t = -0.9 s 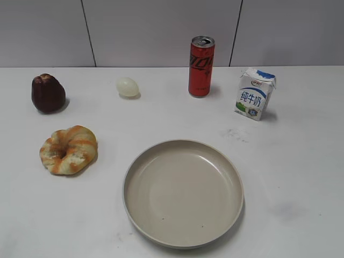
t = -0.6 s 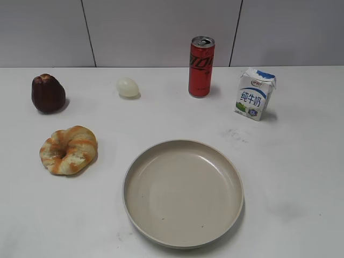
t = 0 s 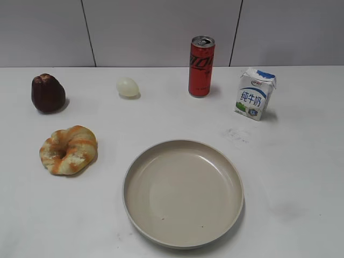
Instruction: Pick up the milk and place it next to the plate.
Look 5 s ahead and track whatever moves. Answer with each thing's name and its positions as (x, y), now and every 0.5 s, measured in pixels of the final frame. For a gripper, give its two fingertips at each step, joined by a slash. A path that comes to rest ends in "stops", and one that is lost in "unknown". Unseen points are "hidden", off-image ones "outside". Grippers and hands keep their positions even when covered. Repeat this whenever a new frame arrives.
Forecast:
white and blue milk carton: (255, 94) (255, 94) (255, 94) (255, 94) (255, 94) (259, 91) (266, 87) (232, 90) (199, 93) (182, 101) (178, 119)
robot's right gripper: outside outside (329, 63)/outside (271, 56)/(290, 43) (253, 81)/(268, 68) (248, 91)/(257, 84) (255, 80)/(262, 75) (186, 48)/(192, 38) (140, 82)/(142, 69) (176, 105)/(178, 94) (173, 117)/(176, 104)

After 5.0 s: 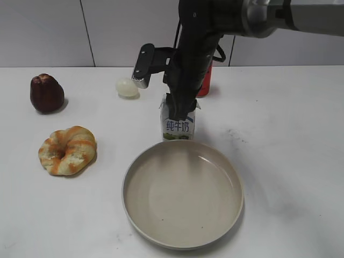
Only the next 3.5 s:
robot's right gripper: (173, 117)/(176, 104) (164, 87)/(171, 64) (242, 39)/(264, 29) (334, 53)/outside outside outside outside outside

